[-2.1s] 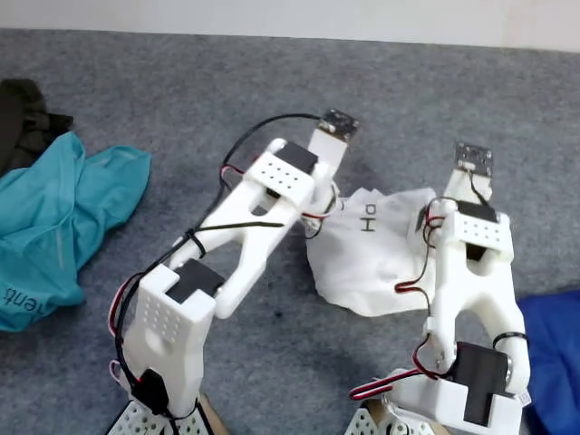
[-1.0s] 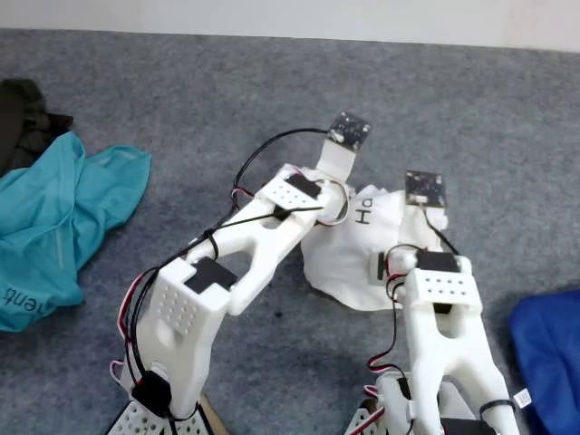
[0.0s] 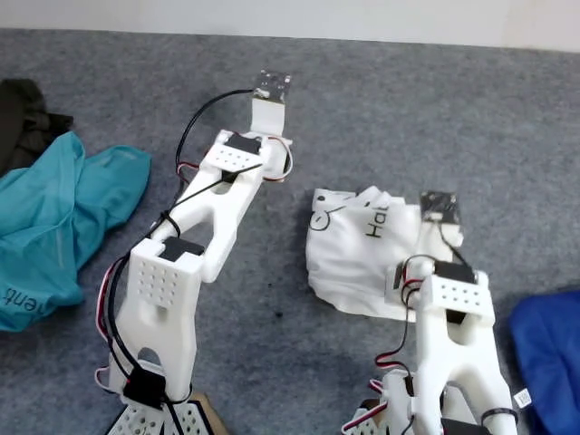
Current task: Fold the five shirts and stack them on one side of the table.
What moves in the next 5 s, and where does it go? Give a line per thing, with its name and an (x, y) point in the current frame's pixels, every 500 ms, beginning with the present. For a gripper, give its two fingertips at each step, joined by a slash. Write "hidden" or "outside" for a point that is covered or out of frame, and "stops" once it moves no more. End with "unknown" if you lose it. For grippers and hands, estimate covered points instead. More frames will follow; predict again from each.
white printed T-shirt: (378, 254) (378, 254) (378, 251) (374, 246) (368, 243) (366, 241) (435, 237) (509, 276) (554, 348) (563, 383) (562, 391)
left gripper: (266, 167)/(275, 169) (277, 187)/(286, 189) (297, 204)/(306, 207) (314, 211)/(322, 214) (306, 209)/(314, 213) (285, 198)/(294, 201) stops
right gripper: (402, 278)/(435, 282) (410, 253)/(446, 260) (412, 234)/(449, 242) (401, 224)/(435, 229) (387, 219)/(414, 220) (392, 217)/(401, 218) (476, 209)/(484, 213) (552, 251)/(555, 258) outside outside outside

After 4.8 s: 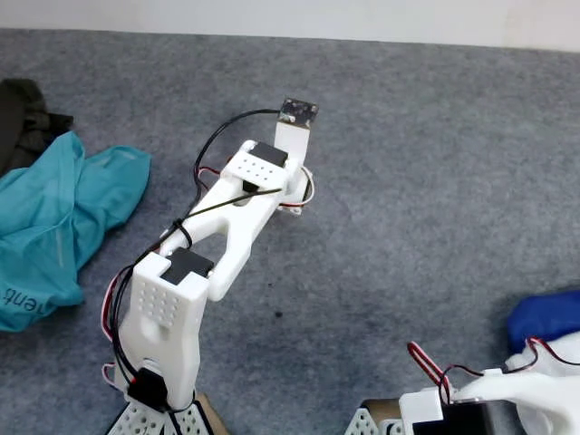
left gripper: (284, 198)/(293, 201) (284, 198)/(293, 201) (239, 204)/(249, 206) (156, 215)/(167, 215) (72, 226)/(85, 224) (29, 247)/(47, 241) (7, 255)/(23, 248) (26, 243)/(40, 237) (32, 246)/(45, 239) (38, 246)/(52, 241) (36, 243)/(57, 236)
right gripper: outside outside outside outside (346, 234)/(385, 227) (325, 263)/(361, 254) (291, 280)/(320, 265) (295, 282)/(323, 267) (295, 281)/(324, 267) (300, 276)/(330, 264) (301, 276)/(331, 263)

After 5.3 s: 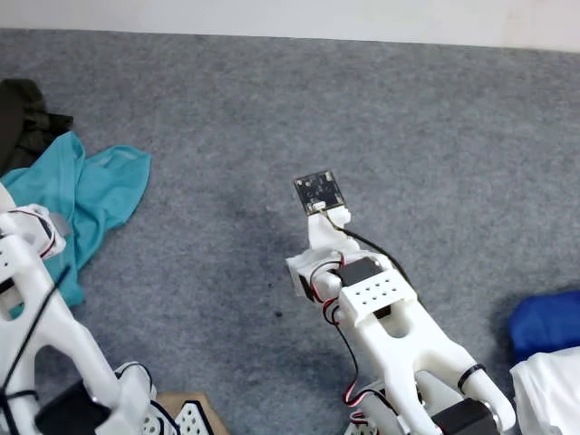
teal printed T-shirt: (51, 227) (51, 227) (51, 227) (51, 227) (51, 227) (51, 227) (53, 226) (79, 220) (125, 217) (184, 220) (199, 221)
left gripper: (29, 242)/(70, 224) (34, 253)/(77, 240) (23, 245)/(66, 230) (16, 246)/(57, 231) (9, 242)/(44, 225) (15, 239)/(31, 231) (36, 232)/(45, 229) (156, 203)/(165, 203) (222, 180)/(255, 180) (210, 168)/(287, 168) (120, 199)/(203, 192)
right gripper: (304, 274)/(334, 262) (304, 274)/(334, 262) (304, 274)/(334, 262) (304, 274)/(334, 262) (304, 274)/(334, 262) (304, 274)/(334, 262) (304, 274)/(334, 262) (318, 266)/(351, 256) (331, 259)/(366, 252) (338, 256)/(374, 251) (346, 253)/(382, 249)

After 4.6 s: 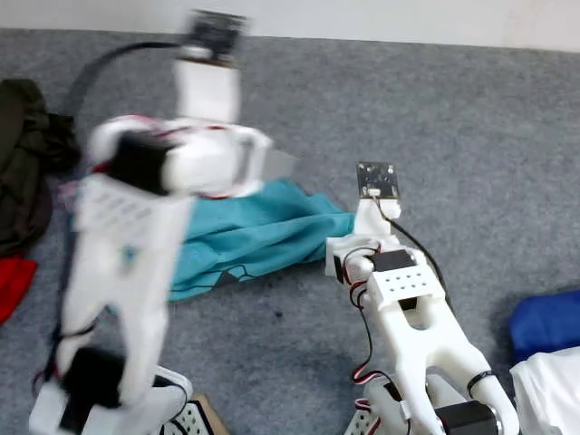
left gripper: (207, 165)/(295, 165) (89, 211)/(169, 201) (77, 264)/(142, 248) (84, 262)/(143, 249) (97, 260)/(143, 253) (110, 254)/(136, 249) (111, 247)/(121, 244) stops
right gripper: (340, 255)/(376, 250) (348, 252)/(384, 248) (348, 252)/(384, 248) (348, 252)/(384, 248) (348, 252)/(384, 248) (346, 252)/(382, 248) (345, 248)/(383, 244) (339, 232)/(380, 231) (330, 219)/(376, 222) (330, 220)/(375, 223) (331, 223)/(373, 226)

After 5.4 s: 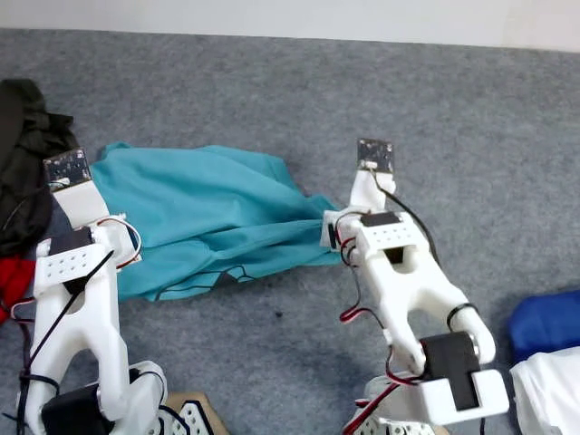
teal printed T-shirt: (199, 221) (199, 221) (201, 209) (203, 196) (206, 196) (211, 216) (216, 236) (221, 237) (230, 250) stops
left gripper: (114, 250)/(124, 247) (114, 250)/(124, 247) (70, 207)/(76, 205) (26, 164)/(29, 162) (0, 132)/(2, 129) (1, 115)/(5, 111) (2, 98)/(9, 92) (29, 94)/(50, 85) (43, 119)/(116, 97) (90, 200)/(164, 183) (112, 251)/(182, 237)
right gripper: (333, 232)/(367, 234) (341, 233)/(350, 233) (364, 201)/(374, 204) (387, 169)/(398, 175) (396, 150)/(407, 156) (384, 147)/(395, 153) (372, 145)/(382, 150) (367, 146)/(386, 152) (382, 165)/(439, 181) (379, 225)/(438, 229) (364, 270)/(416, 263)

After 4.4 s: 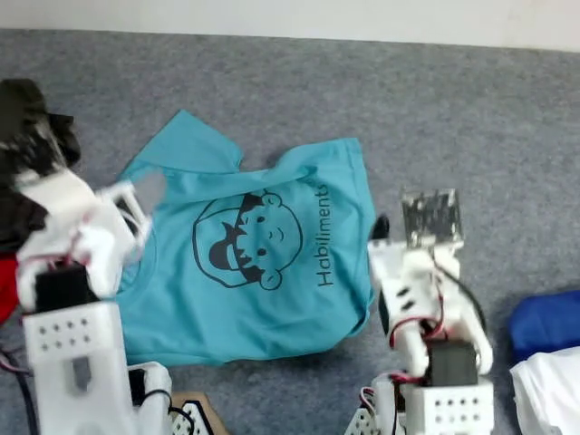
teal printed T-shirt: (230, 250) (230, 250) (230, 250) (230, 250) (229, 241) (228, 229) stops
left gripper: (86, 190)/(160, 172) (108, 241)/(179, 226) (130, 292)/(197, 280) (126, 263)/(183, 252) (124, 231)/(169, 221) (122, 205)/(159, 197) (116, 216)/(164, 209) (120, 242)/(171, 235) (124, 268)/(178, 260) (125, 273)/(179, 266) (125, 273)/(179, 266)
right gripper: (382, 216)/(442, 222) (367, 261)/(420, 256) (353, 305)/(398, 290) (348, 296)/(387, 281) (353, 273)/(388, 263) (362, 246)/(396, 241) (359, 244)/(394, 237) (339, 280)/(372, 267) (320, 317)/(351, 298) (317, 325)/(348, 305) (319, 326)/(349, 306)

